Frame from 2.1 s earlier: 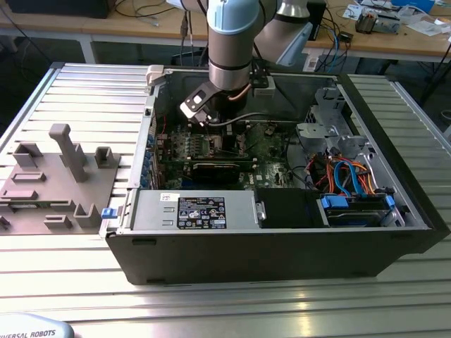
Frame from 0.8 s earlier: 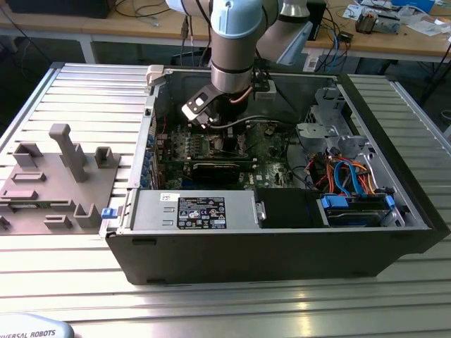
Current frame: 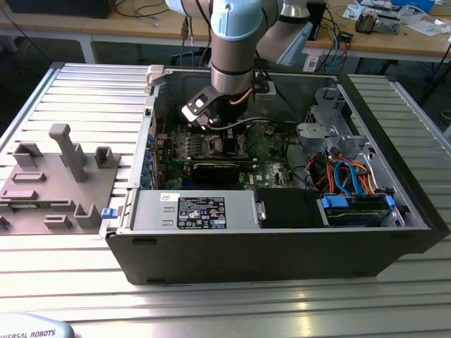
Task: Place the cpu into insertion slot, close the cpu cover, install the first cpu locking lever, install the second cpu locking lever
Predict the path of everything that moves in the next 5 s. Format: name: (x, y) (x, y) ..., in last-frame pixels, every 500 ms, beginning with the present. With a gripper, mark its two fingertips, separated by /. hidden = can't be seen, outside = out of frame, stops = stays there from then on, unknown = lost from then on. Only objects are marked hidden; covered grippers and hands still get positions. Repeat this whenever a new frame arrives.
gripper: (226, 155)/(225, 139) (226, 151)/(225, 136) (228, 151)/(227, 136) (228, 150)/(227, 135) (229, 149)/(227, 133) (229, 141)/(228, 127) (230, 136)/(229, 127) (230, 127)/(230, 127) (232, 115)/(232, 115) (233, 107)/(233, 107) (234, 101)/(234, 101)

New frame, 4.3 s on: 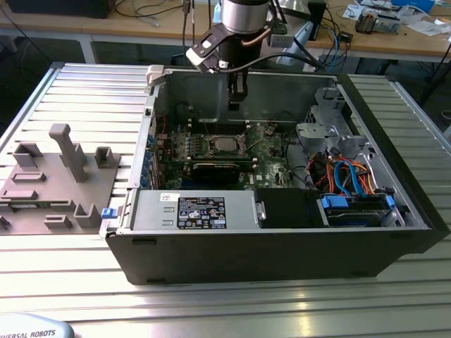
gripper: (232, 111)/(232, 110) (234, 102)/(234, 102) (234, 101)/(234, 101) (245, 105)/(245, 104) (259, 110)/(259, 110) (274, 116)/(274, 116) (277, 119)/(277, 119) (276, 123)/(276, 123) (275, 128)/(275, 128) (264, 131)/(264, 130) (253, 130)/(253, 130)

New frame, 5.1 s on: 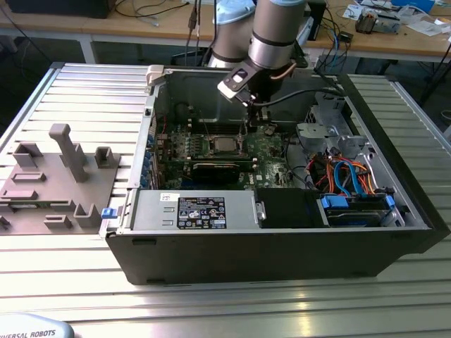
metal CPU socket cover: (242, 134) (231, 141) (226, 143) stops
gripper: (250, 130)/(250, 130) (238, 132)/(238, 132) (226, 136)/(226, 135) (217, 138)/(217, 138) (215, 143)/(215, 143) (216, 144)/(216, 144) (222, 142)/(222, 142) (223, 133)/(223, 133) (224, 124)/(224, 124) stops

